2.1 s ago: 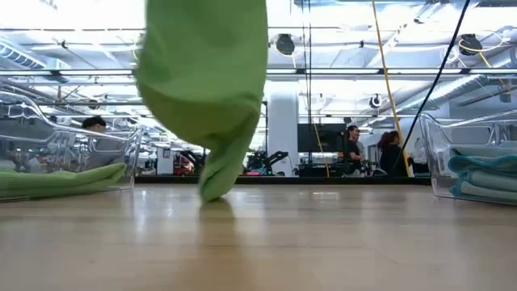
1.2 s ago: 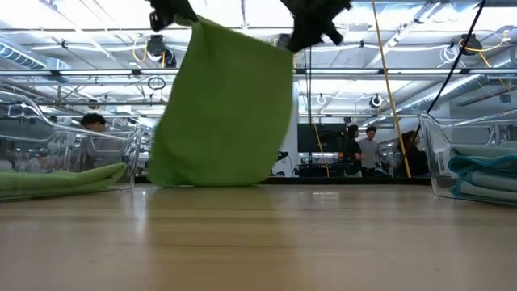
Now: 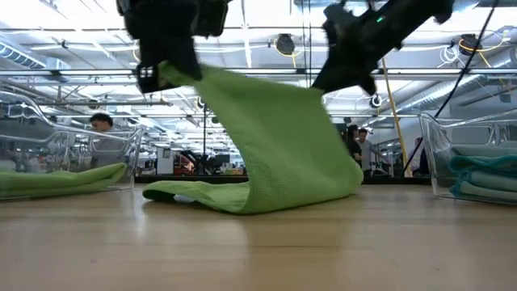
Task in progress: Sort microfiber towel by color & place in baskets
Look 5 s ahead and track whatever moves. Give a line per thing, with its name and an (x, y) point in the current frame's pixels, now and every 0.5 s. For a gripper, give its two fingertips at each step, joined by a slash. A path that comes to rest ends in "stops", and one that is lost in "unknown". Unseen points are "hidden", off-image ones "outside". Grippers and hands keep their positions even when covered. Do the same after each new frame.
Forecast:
green microfiber towel: (273, 152) (238, 167) (240, 177) (232, 184) (227, 186) (251, 189) (274, 192) (280, 193) (282, 194) (288, 194) (307, 179)
robot's left gripper: (188, 79)/(189, 78) (168, 124)/(169, 123) (165, 159)/(165, 159) (145, 189)/(145, 189) (140, 159)/(140, 158) (138, 152)/(145, 151) (143, 148)/(148, 139) (129, 156)/(133, 148) (56, 174)/(33, 175) (63, 173)/(34, 175) (61, 174)/(34, 175)
robot's right gripper: (314, 102)/(314, 102) (276, 138)/(276, 138) (268, 155)/(268, 155) (267, 155)/(271, 156) (241, 105)/(246, 115) (336, 217)/(326, 214) (292, 105)/(288, 113) (188, 134)/(195, 139) (170, 179)/(184, 172) (195, 210)/(205, 203) (216, 162)/(216, 162)

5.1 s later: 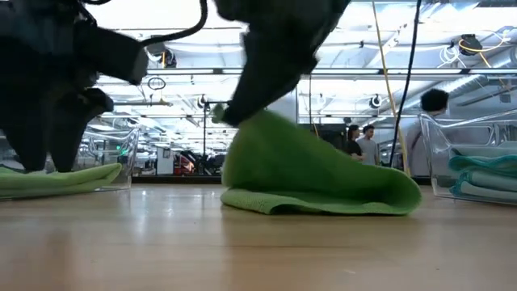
green microfiber towel: (311, 175) (322, 183) (321, 185) (319, 188) (322, 192) (323, 192) (323, 192) (323, 193) (297, 194) (286, 194) (286, 196)
robot's left gripper: (67, 173)/(40, 172) (115, 161)/(98, 147) (130, 161)/(119, 147) (139, 161)/(130, 148) (139, 161)/(130, 148) (138, 161)/(129, 149) (137, 162)/(129, 149) (137, 161)/(130, 148) (131, 162)/(122, 148) (153, 147)/(153, 131) (244, 114)/(255, 92)
robot's right gripper: (227, 132)/(227, 132) (252, 143)/(252, 144) (206, 101)/(210, 115) (234, 122)/(235, 127) (249, 152)/(242, 151) (226, 127)/(226, 128) (250, 145)/(242, 147) (244, 192)/(237, 185) (190, 112)/(190, 112) (190, 106)/(193, 124) (324, 190)/(310, 187)

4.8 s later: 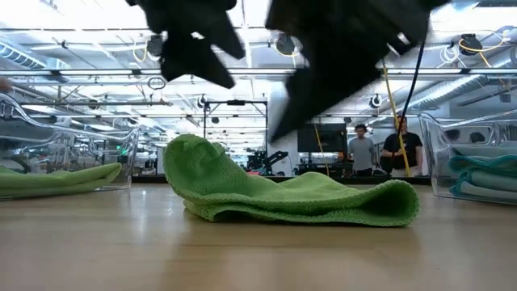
green microfiber towel: (284, 194) (289, 199) (292, 202) (292, 204) (292, 204) (292, 204) (287, 196) (294, 181) (299, 172) (295, 169) (299, 171)
robot's left gripper: (232, 88)/(241, 61) (223, 188)/(232, 181) (184, 171)/(190, 168) (244, 104)/(258, 82) (253, 90)/(266, 63) (249, 92)/(268, 61) (249, 94)/(269, 63) (241, 95)/(260, 62) (211, 129)/(225, 104) (225, 112)/(237, 88) (232, 105)/(244, 82)
robot's right gripper: (275, 139)/(267, 144) (353, 219)/(338, 216) (392, 200)/(360, 205) (359, 124)/(356, 131) (321, 137)/(328, 146) (320, 200)/(320, 198) (306, 208)/(306, 208) (310, 164)/(310, 163) (306, 143)/(306, 143) (299, 152)/(299, 152) (310, 151)/(310, 151)

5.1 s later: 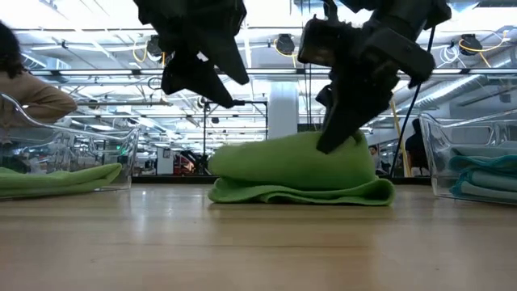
green microfiber towel: (301, 171) (309, 177) (317, 186) (293, 183) (286, 182) (284, 182) (283, 183) (233, 159) (183, 135) (141, 111) (130, 85)
robot's left gripper: (234, 104)/(247, 82) (248, 104)/(263, 84) (251, 160)/(266, 151) (204, 194)/(215, 197) (256, 101)/(269, 87) (271, 145)/(286, 135) (275, 164)/(287, 154) (273, 205)/(276, 205) (214, 165)/(214, 165) (137, 82)/(137, 82) (91, 66)/(92, 65)
robot's right gripper: (317, 155)/(316, 155) (340, 142)/(329, 149) (346, 157)/(337, 162) (391, 199)/(384, 198) (340, 101)/(339, 113) (335, 111)/(334, 122) (340, 110)/(340, 124) (344, 108)/(344, 124) stops

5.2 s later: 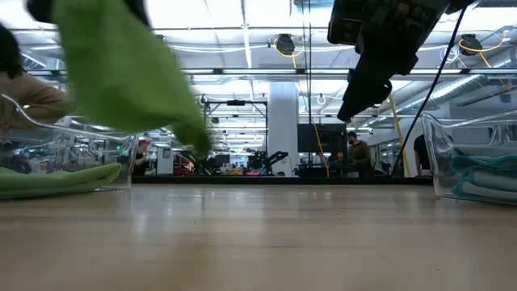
green microfiber towel: (125, 74) (69, 125) (57, 115) (53, 154) (53, 162) stops
green microfiber towel: hidden hidden hidden hidden hidden hidden hidden hidden hidden (141, 34) (171, 54)
robot's left gripper: (149, 49)/(150, 48) (113, 92)/(114, 92) (21, 122)/(23, 122) outside/(1, 146) outside outside outside outside outside outside outside
robot's right gripper: (342, 108)/(338, 122) (347, 106)/(344, 122) (377, 95)/(368, 116) (377, 94)/(369, 115) (371, 94)/(365, 115) (374, 93)/(367, 114) (384, 91)/(371, 112) (376, 92)/(365, 111) (344, 75)/(340, 87) (330, 29)/(331, 52) (326, 24)/(329, 48)

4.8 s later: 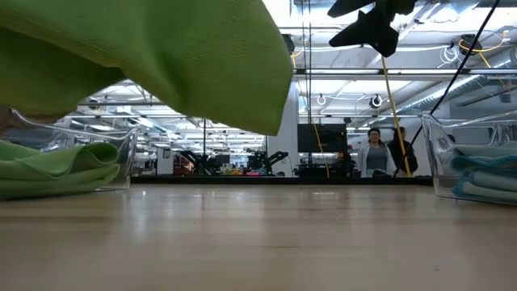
green microfiber towel: (149, 44) (204, 70) (245, 97) (257, 139) (267, 173) (267, 177) stops
robot's left gripper: outside outside (245, 40)/(245, 40) (257, 98)/(257, 98) (277, 121)/(279, 123) (268, 115)/(281, 113) (233, 144)/(224, 118) (266, 100)/(266, 89) (288, 104)/(296, 96) (286, 121)/(295, 116) (257, 154)/(268, 151)

